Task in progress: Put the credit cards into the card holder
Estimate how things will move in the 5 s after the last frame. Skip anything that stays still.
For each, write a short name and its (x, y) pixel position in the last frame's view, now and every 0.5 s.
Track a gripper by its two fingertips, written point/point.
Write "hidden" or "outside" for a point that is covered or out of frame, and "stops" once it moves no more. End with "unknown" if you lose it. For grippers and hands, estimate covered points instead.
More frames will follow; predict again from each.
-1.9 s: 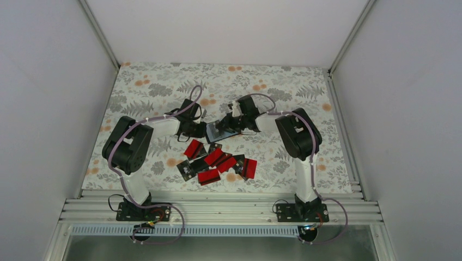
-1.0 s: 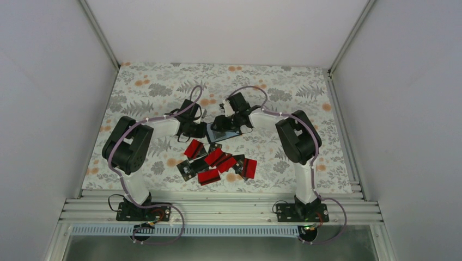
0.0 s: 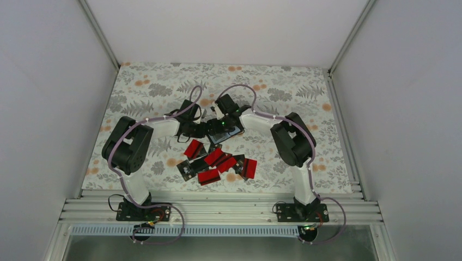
robot's left gripper: (206, 133)/(206, 133) (205, 133)/(206, 133) (205, 134)/(206, 134) (205, 134)/(206, 134) (205, 135)/(206, 135) (205, 135)/(206, 135) (204, 136)/(204, 136) (196, 134)/(200, 135) (210, 147)/(215, 149) (215, 149)/(221, 151) (211, 153)/(216, 155)
robot's right gripper: (206, 132)/(219, 129) (207, 133)/(222, 129) (206, 135)/(221, 131) (205, 136)/(221, 132) (205, 134)/(221, 129) (205, 137)/(220, 133) (206, 138)/(221, 134) (212, 131)/(228, 126) (235, 152)/(253, 151) (242, 166)/(260, 167) (242, 171)/(257, 172)

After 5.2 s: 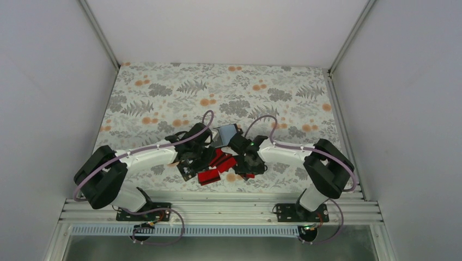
black credit card: (239, 164) (230, 184) (224, 190) stops
red credit card: (248, 169) (238, 181) (231, 187) (230, 187) (230, 187) (229, 186) (226, 183) stops
robot's left gripper: (211, 153)/(216, 155) (210, 153)/(215, 155) (212, 154)/(217, 156) (216, 155)/(220, 157) (216, 155)/(220, 157) (215, 155)/(220, 158) (215, 155)/(220, 158) (217, 153)/(222, 155) (218, 161)/(222, 164) (217, 172)/(221, 174) (219, 177)/(223, 180)
robot's right gripper: (242, 173)/(255, 173) (231, 188)/(244, 185) (223, 193)/(242, 189) (232, 197)/(249, 199) (230, 193)/(241, 198) (228, 194)/(236, 198) (234, 193)/(235, 193) (233, 181)/(233, 181) (233, 178)/(238, 180) (232, 189)/(239, 193) (227, 194)/(235, 198)

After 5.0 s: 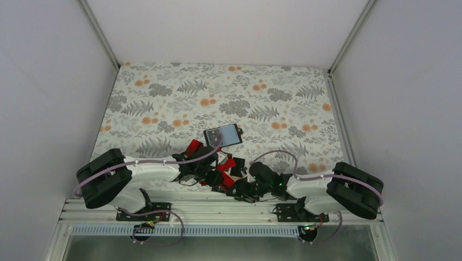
black credit card: (222, 187) (222, 188) (225, 187) (232, 183) (246, 163) (249, 139) (248, 115) hidden hidden hidden hidden
red credit card: (225, 180) (225, 180) (225, 178) (228, 173) (227, 167) stops
robot's left gripper: (219, 178)/(223, 180) (220, 180)/(225, 183) (220, 181)/(225, 183) (217, 174)/(223, 177) (212, 146)/(220, 148) (211, 137)/(218, 139) (203, 121)/(212, 121) (198, 110)/(207, 107) (212, 103)/(219, 98) (219, 97)/(225, 92) (222, 100)/(228, 95)
robot's right gripper: (227, 194)/(235, 198) (225, 193)/(232, 197) (227, 194)/(229, 195) (230, 185)/(231, 186) (244, 168)/(245, 169) (252, 143)/(252, 143) (250, 121)/(251, 121) (244, 105)/(245, 105) (237, 104)/(238, 104) (233, 105)/(234, 104) (229, 101)/(230, 101)

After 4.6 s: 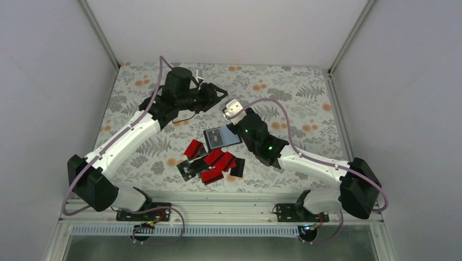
black credit card: hidden hidden hidden (214, 93) (210, 110) (209, 129) (212, 132) (213, 134) (213, 135) stops
robot's left gripper: (220, 99)/(227, 93) (223, 100)/(228, 96) (223, 100)/(225, 98) (220, 98)/(220, 98) (209, 116)/(209, 116) (209, 131)/(209, 131) (212, 135)/(212, 135) (212, 138)/(212, 138) (213, 138)/(213, 138) stops
robot's right gripper: (232, 104)/(233, 103) (229, 101)/(230, 101) (227, 105)/(228, 104) (220, 110)/(232, 101) (234, 109)/(249, 102) (232, 128)/(242, 126) (231, 129)/(242, 126) (235, 131)/(243, 128) (240, 130)/(242, 130) (243, 134)/(243, 134) (243, 135)/(244, 135)

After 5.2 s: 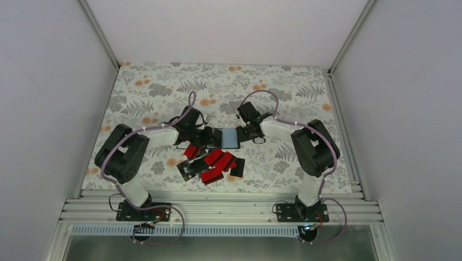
robot's left gripper: (217, 140)/(217, 140) (218, 140)/(219, 140) (220, 140)/(220, 139) (220, 140)/(220, 140) (221, 139)/(221, 139) (222, 138)/(222, 138) (222, 139)/(223, 139) stops

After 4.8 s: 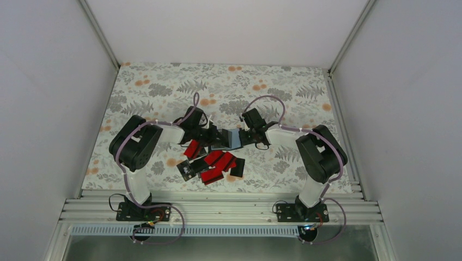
robot's right gripper: (244, 137)/(245, 137) (244, 139)/(245, 139) (244, 140)/(245, 140) (243, 140)/(244, 140) (242, 147)/(253, 145) (234, 141)/(241, 140) (239, 146)/(242, 145) (239, 146)/(241, 146) (239, 146)/(240, 146) (238, 147)/(241, 146) (243, 142)/(247, 142)

